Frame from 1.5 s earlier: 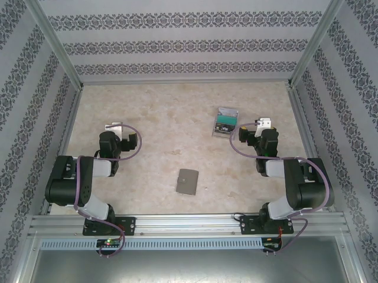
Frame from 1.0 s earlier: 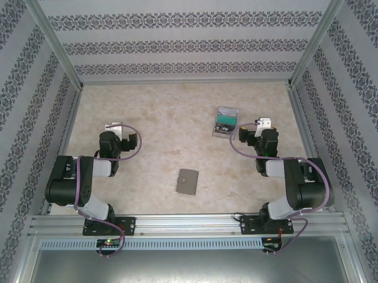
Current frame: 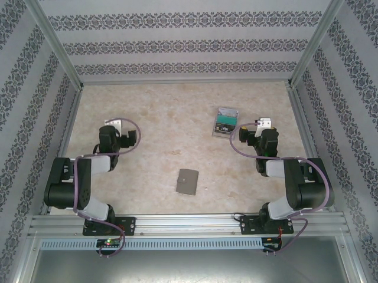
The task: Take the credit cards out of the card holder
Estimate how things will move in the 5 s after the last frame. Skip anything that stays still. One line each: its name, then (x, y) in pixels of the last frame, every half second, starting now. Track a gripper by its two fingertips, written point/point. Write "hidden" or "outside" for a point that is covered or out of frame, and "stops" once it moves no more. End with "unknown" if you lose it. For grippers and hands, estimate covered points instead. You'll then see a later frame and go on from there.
grey card holder: (187, 182) (187, 182) (187, 182) (187, 182) (187, 182) (187, 182) (186, 182) (181, 168) (175, 172) stops
robot's left gripper: (101, 132)/(122, 130) (86, 120)/(106, 108) (119, 134)/(140, 126) (161, 156)/(175, 156) (177, 168)/(185, 170) (177, 169)/(185, 171) (180, 169)/(180, 169) (170, 157)/(170, 157) (164, 162)/(164, 162) stops
robot's right gripper: (244, 128)/(264, 127) (261, 116)/(281, 123) (243, 126)/(261, 134) (239, 132)/(255, 141) (232, 138)/(249, 145) (232, 140)/(248, 147) (230, 141)/(247, 148) (212, 147)/(229, 151) (188, 159)/(197, 162) (181, 166)/(188, 170) (180, 169)/(181, 170)

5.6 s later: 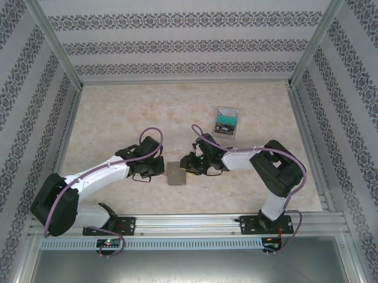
robot's left gripper: (154, 163)/(154, 163) (158, 153)/(158, 153) (152, 156)/(152, 156) (141, 160)/(151, 159) (153, 166)/(161, 165) (155, 168)/(163, 167) (156, 169)/(163, 168) (155, 168)/(161, 167) (159, 169)/(166, 168) (163, 167)/(171, 165) (171, 161)/(179, 160)
robot's right gripper: (180, 168)/(184, 171) (175, 160)/(185, 164) (182, 166)/(188, 167) (192, 171)/(192, 171) stops

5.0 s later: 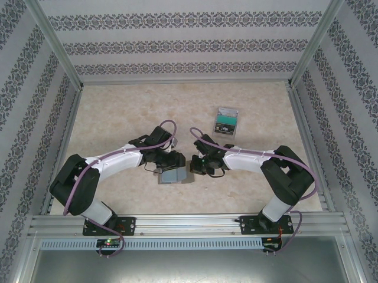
robot's left gripper: (171, 161)/(179, 160) (163, 161)/(171, 160) (155, 168)/(162, 167) (159, 168)/(167, 167) (160, 165)/(175, 163) (161, 163)/(177, 161) (154, 162)/(170, 161) (157, 165)/(160, 165) (156, 168)/(159, 168) stops
robot's right gripper: (191, 172)/(191, 172) (192, 171)/(192, 171) (192, 171)/(192, 171) (192, 171)/(192, 171) (192, 171)/(192, 171) (192, 171)/(192, 171) (195, 163)/(199, 164) (183, 163)/(184, 163) (178, 167)/(180, 168) (178, 169)/(180, 170) (178, 171)/(178, 171)

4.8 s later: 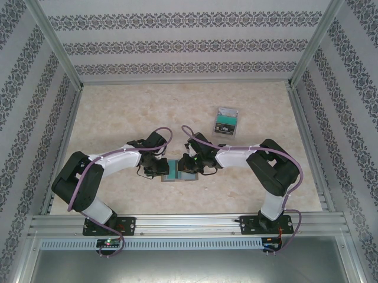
teal credit card: (172, 169) (173, 169) (174, 169) (174, 169) (177, 166) (192, 152) (208, 137) hidden hidden hidden hidden
robot's left gripper: (157, 168)/(159, 168) (157, 169)/(159, 168) (157, 168)/(158, 168) (157, 168)/(158, 168) (157, 168)/(158, 168) (157, 168)/(157, 168) (152, 147)/(170, 147) (144, 133)/(166, 133) (136, 130)/(159, 130) (133, 131)/(156, 131) (133, 131)/(156, 131)
robot's right gripper: (178, 171)/(180, 171) (179, 171)/(179, 171) (181, 171)/(182, 171) (178, 169)/(180, 170) (183, 169)/(183, 169) (194, 163)/(194, 163) (207, 135)/(208, 135) (222, 119)/(223, 118) (226, 119)/(226, 119) stops

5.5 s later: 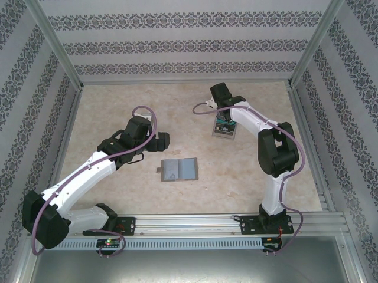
robot's left gripper: (132, 132)/(155, 132) (131, 133)/(154, 134) (137, 140)/(158, 139) (140, 151)/(160, 148) (153, 163)/(163, 161) (156, 166)/(159, 166) (157, 167)/(160, 167) (157, 167)/(162, 166) stops
robot's right gripper: (230, 113)/(232, 110) (228, 113)/(230, 110) (220, 116)/(220, 116) (222, 143)/(222, 143) (202, 167)/(203, 167) (194, 170)/(195, 170) stops

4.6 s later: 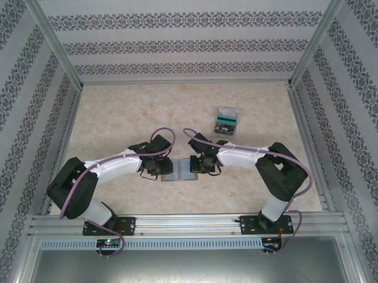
robot's left gripper: (158, 164)/(163, 164) (159, 167)/(164, 166) (162, 166)/(171, 166) (164, 165)/(173, 165) (157, 161)/(166, 160) (156, 166)/(166, 165) (160, 166)/(171, 165) (161, 166)/(174, 164) (169, 158)/(181, 157) (175, 157)/(185, 156) (154, 159)/(156, 159)
robot's right gripper: (193, 171)/(194, 171) (193, 171)/(194, 171) (193, 172)/(193, 172) (192, 172)/(192, 172) (192, 172)/(192, 172) (192, 172)/(192, 172) (192, 172)/(192, 172) (192, 172)/(192, 172) (197, 168)/(198, 168) (203, 162)/(204, 162) (185, 162)/(185, 162)

